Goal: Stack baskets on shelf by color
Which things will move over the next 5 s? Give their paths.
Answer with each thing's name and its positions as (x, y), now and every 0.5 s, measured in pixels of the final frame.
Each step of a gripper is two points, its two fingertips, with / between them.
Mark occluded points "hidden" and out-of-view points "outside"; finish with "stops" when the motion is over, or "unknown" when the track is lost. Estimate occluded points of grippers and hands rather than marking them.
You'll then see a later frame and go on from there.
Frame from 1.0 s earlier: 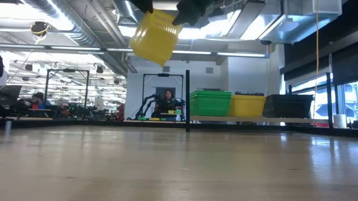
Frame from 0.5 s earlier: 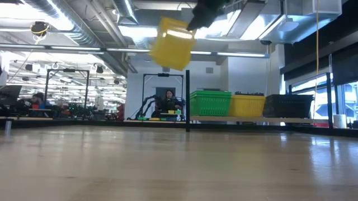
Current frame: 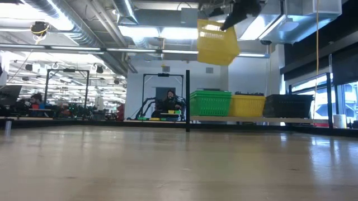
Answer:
yellow plastic basket: (217, 43) (235, 68) (239, 78) (243, 94) (246, 103) stops
robot's right gripper: (221, 30)/(221, 30) (235, 54)/(235, 54) (236, 69)/(236, 69) (238, 73)/(237, 73) (237, 70)/(236, 70) (241, 27)/(241, 27) outside outside outside outside (298, 6)/(298, 6)

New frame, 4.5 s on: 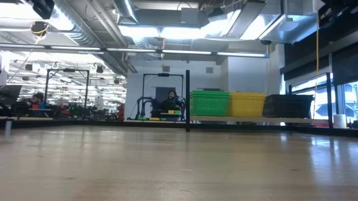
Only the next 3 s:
robot's left gripper: outside outside (74, 5)/(74, 5) (75, 19)/(75, 19) (77, 42)/(77, 42) stops
robot's right gripper: outside (298, 6)/(298, 6) (284, 32)/(284, 32) (286, 32)/(286, 32) (281, 46)/(281, 46) stops

